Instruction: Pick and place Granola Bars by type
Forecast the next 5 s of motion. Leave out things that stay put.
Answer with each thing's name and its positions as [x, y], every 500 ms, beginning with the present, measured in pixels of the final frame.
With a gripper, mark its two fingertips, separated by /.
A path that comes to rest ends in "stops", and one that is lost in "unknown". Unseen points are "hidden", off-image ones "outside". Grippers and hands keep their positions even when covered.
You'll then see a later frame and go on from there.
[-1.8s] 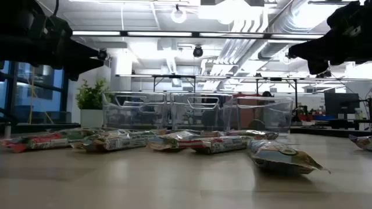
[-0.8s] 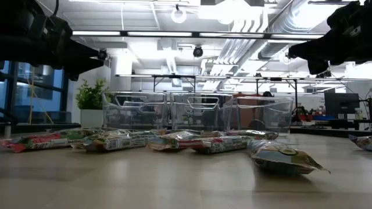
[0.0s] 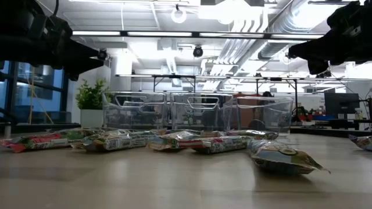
robot's left gripper: [103, 65]/[98, 55] [104, 61]/[99, 51] [102, 35]/[97, 22] [101, 33]/[96, 17] stops
robot's right gripper: [290, 52]/[290, 52] [290, 52]/[290, 52] [290, 52]/[290, 52] [291, 29]/[291, 29] [292, 5]/[292, 5] [250, 7]/[250, 7] [249, 62]/[249, 62] [256, 103]/[263, 104] [242, 115]/[254, 121] [228, 75]/[236, 80] [244, 115]/[257, 115]

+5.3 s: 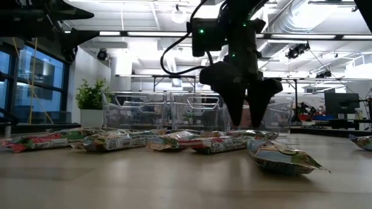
red and green granola bar: [252, 135] [252, 135] [252, 135] [253, 135] [252, 136] [248, 135] [245, 135] [245, 135] [245, 135] [245, 135] [246, 112]
orange and green granola bar: [172, 140] [172, 140] [172, 140] [172, 140] [171, 141] [167, 141] stops
robot's right gripper: [238, 126]/[255, 128] [236, 128]/[251, 127] [239, 135]/[254, 134] [242, 143]/[258, 142] [244, 143]/[255, 143] [238, 134]/[246, 135] [228, 105]/[235, 108] [236, 129]/[244, 131] [230, 134]/[242, 136] [234, 141]/[243, 141] [230, 128]/[235, 129]

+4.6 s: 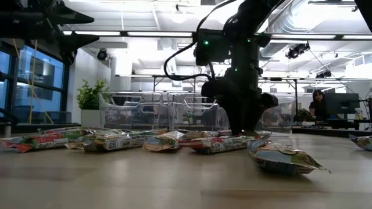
red and green granola bar: [245, 135] [246, 106] [248, 76] [252, 102] [253, 129] stops
red and green granola bar: [220, 144] [220, 144] [220, 144] [220, 144] [220, 144] [220, 144] [220, 144] [220, 144] [220, 144] [220, 144] [221, 133]
robot's right gripper: [235, 141]/[242, 141] [227, 121]/[232, 122] [226, 66]/[232, 67] [250, 91]/[255, 91] [233, 78]/[241, 82] [235, 49]/[229, 56] [245, 92]/[226, 100] [245, 128]/[224, 130] [248, 140]/[228, 140] [248, 153]/[232, 150] [245, 148]/[237, 147]

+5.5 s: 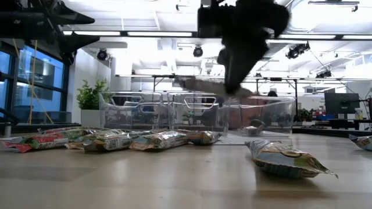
red and green granola bar: [213, 88] [228, 59] [261, 89] [264, 128] stops
robot's left gripper: [100, 39]/[95, 23] [100, 39]/[95, 23] [100, 39]/[95, 23] [100, 39]/[95, 23] [100, 39]/[96, 23] [100, 39]/[96, 23] [99, 36]/[94, 20] [79, 49]/[78, 34] [73, 77]/[74, 65] [87, 96]/[91, 89] [80, 116]/[85, 112]
robot's right gripper: [228, 91]/[225, 94] [231, 63]/[238, 65] [257, 89]/[263, 89] [255, 92]/[263, 93] [192, 44]/[197, 54] [179, 4]/[184, 18] outside outside outside outside outside

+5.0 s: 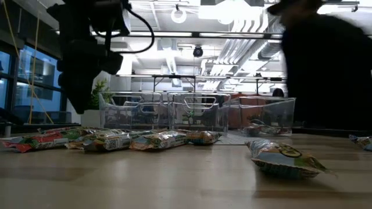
red and green granola bar: [72, 133] [72, 133] [73, 133] [73, 133] [76, 130] [79, 126] [90, 121] [152, 113] [183, 132] stops
robot's left gripper: [81, 114]/[86, 111] [77, 122]/[86, 112] [70, 131]/[79, 125] [66, 142]/[74, 140] [65, 142]/[70, 142] [63, 143]/[66, 142] [80, 122]/[83, 120] [168, 58]/[173, 53] [200, 51]/[205, 45] [174, 95]/[179, 92] [182, 115]/[196, 110]

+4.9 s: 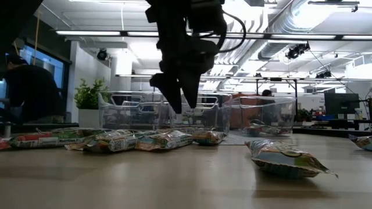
red and green granola bar: [185, 133] [185, 133] [185, 133] [185, 133] [190, 124] [216, 82] [235, 56] [244, 65] [250, 91] [255, 115] [260, 125]
robot's left gripper: [179, 114]/[193, 109] [178, 122]/[192, 121] [179, 136]/[193, 136] [177, 144]/[190, 145] [178, 143]/[183, 143] [195, 107]/[199, 105] [240, 47]/[243, 43] [251, 71]/[254, 67] [251, 82]/[254, 78] [254, 77]/[263, 63] [217, 46]/[226, 32]

